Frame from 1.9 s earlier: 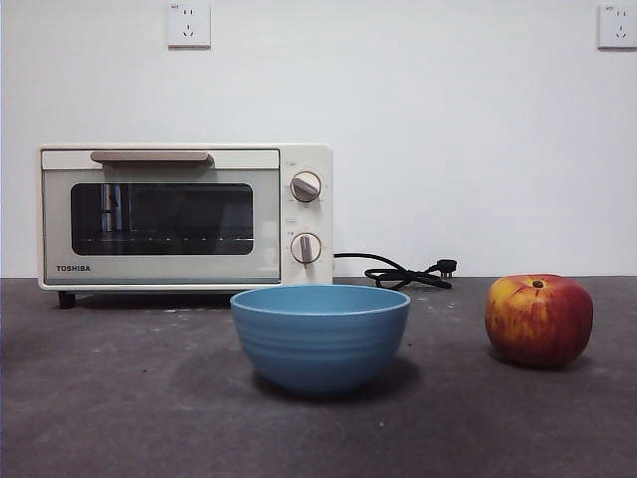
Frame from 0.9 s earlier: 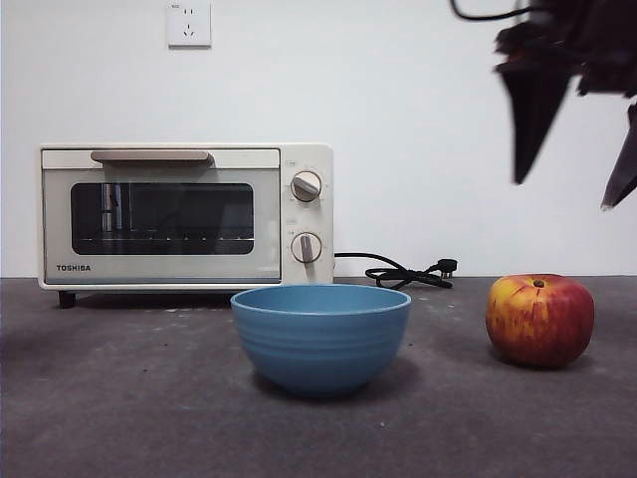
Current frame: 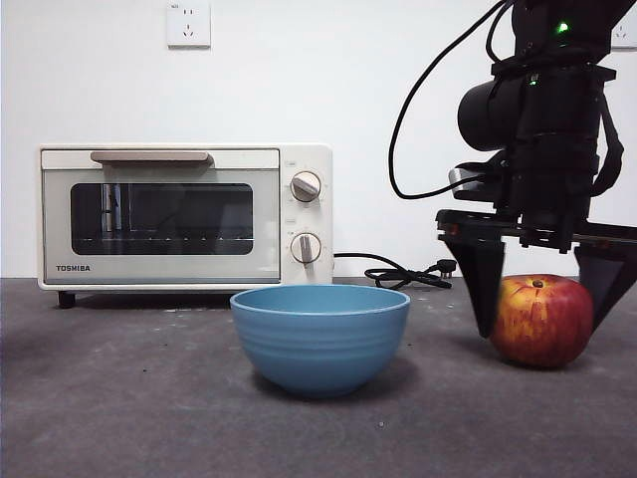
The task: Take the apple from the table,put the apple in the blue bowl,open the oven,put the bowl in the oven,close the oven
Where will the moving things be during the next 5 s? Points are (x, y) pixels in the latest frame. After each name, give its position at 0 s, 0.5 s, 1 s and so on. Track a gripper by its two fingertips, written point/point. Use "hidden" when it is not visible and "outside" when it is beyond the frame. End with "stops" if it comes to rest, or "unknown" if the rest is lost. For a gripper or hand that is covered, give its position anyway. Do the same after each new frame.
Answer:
red-yellow apple: (539, 321) (512, 227) (347, 215) (324, 287) (324, 312) (318, 326) stops
left gripper: outside outside outside outside outside outside outside (119, 104)/(124, 100) (142, 132)/(148, 129) (137, 152)/(143, 149) (127, 162)/(133, 159)
right gripper: (485, 337)/(586, 337) (451, 241)/(560, 237) (284, 223)/(390, 244) (261, 308)/(371, 312) (262, 324)/(372, 325) (243, 259)/(348, 269) (349, 90)/(419, 102) (428, 0)/(486, 11) outside outside outside

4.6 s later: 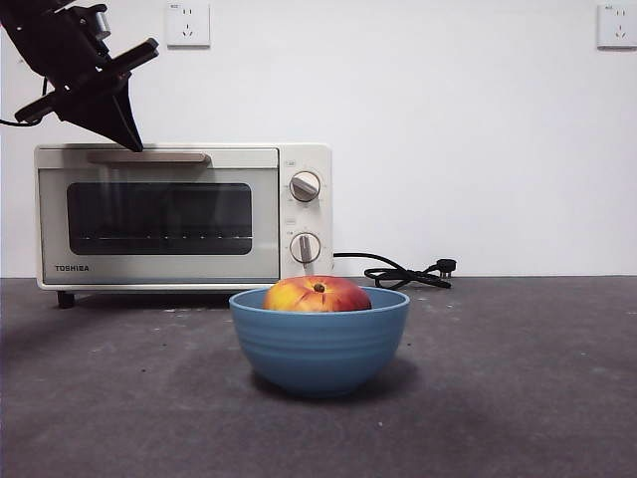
red-yellow apple: (318, 326) (318, 326) (318, 326) (318, 326) (318, 326) (318, 326) (318, 326) (318, 326) (313, 319) (247, 237) (195, 181)
blue bowl: (320, 340) (320, 340) (320, 340) (320, 340) (320, 340) (320, 340) (320, 340) (320, 340) (315, 332) (247, 248) (193, 190)
toaster oven door with glass window: (159, 216) (155, 218) (147, 228) (140, 239) (135, 265) (133, 286) stops
left gripper: (136, 152)/(142, 149) (126, 163)/(132, 161) (106, 188)/(113, 185) (90, 214)/(97, 210) (68, 270)/(76, 266) (59, 269)/(68, 265) outside outside outside outside outside
right gripper: outside outside outside outside outside outside (392, 207)/(449, 230) (375, 263)/(432, 280) (377, 303)/(401, 309) (313, 238)/(320, 241) (249, 188)/(254, 191)

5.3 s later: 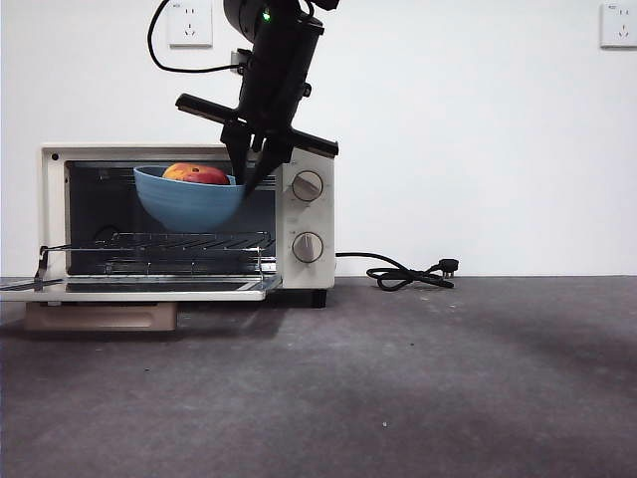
red-yellow apple: (194, 191) (198, 207) (200, 208) (194, 213) (194, 213) (194, 213) (194, 213) (194, 213) (194, 213) (194, 213) (200, 201)
blue bowl: (190, 199) (192, 214) (196, 215) (192, 219) (192, 219) (192, 219) (192, 219) (192, 219) (192, 219) (192, 219) (198, 206)
toaster oven door with glass window: (132, 291) (132, 291) (132, 291) (132, 291) (132, 291) (132, 291) (132, 291) (132, 291) (132, 291) (132, 290) (138, 253)
right gripper: (240, 196)/(245, 198) (240, 214)/(245, 217) (241, 212)/(252, 217) (235, 194)/(263, 205) (240, 140)/(271, 148) (227, 64)/(246, 67) outside outside outside outside outside

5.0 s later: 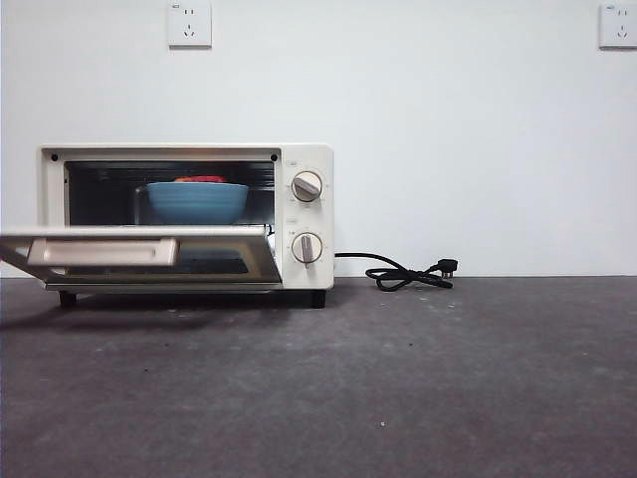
blue bowl: (198, 206) (205, 203) (208, 212) stops
toaster oven door with glass window: (137, 255) (152, 218) (160, 216) stops
left gripper: outside (27, 160)/(30, 155) (63, 103)/(66, 99) outside outside outside outside outside outside outside outside

